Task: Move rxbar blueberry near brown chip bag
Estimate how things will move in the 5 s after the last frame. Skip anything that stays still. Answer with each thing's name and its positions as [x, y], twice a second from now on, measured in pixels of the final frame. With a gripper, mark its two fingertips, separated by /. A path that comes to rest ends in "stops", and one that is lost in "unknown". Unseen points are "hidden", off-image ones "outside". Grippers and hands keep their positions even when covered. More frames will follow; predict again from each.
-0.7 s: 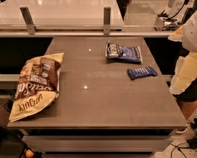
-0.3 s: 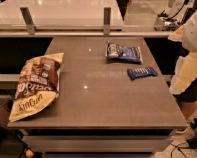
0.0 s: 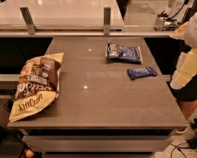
robot gripper with yellow fingers: [173, 87]/[170, 35] [175, 80]/[175, 36] [173, 79]/[176, 40] [167, 81]/[171, 46] [162, 81]/[165, 50] [156, 81]/[159, 52] [151, 81]/[154, 53] [148, 82]/[151, 55] [146, 84]/[149, 57] [144, 86]/[146, 59] [142, 87]/[141, 60]

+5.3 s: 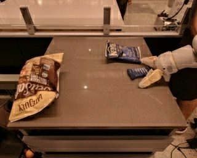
blue rxbar blueberry bar: [142, 73] [142, 73] [142, 71] [142, 69] [143, 67] [141, 66] [133, 67] [121, 71] [105, 76] [98, 78] [91, 79]
robot gripper with yellow fingers: [140, 86]/[141, 60] [138, 83]/[140, 61] [137, 79]/[139, 61] [137, 74]/[138, 61] [136, 70]/[137, 61] [134, 68]/[135, 59] [126, 70]/[127, 60] [114, 74]/[115, 63] [97, 79]/[99, 68] [89, 81]/[92, 70] [82, 82]/[85, 71]

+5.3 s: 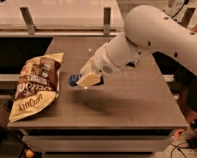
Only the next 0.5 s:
blue rxbar blueberry bar: [86, 80] [86, 86]
robot gripper with yellow fingers: [78, 83]/[81, 72] [77, 87]/[80, 72]

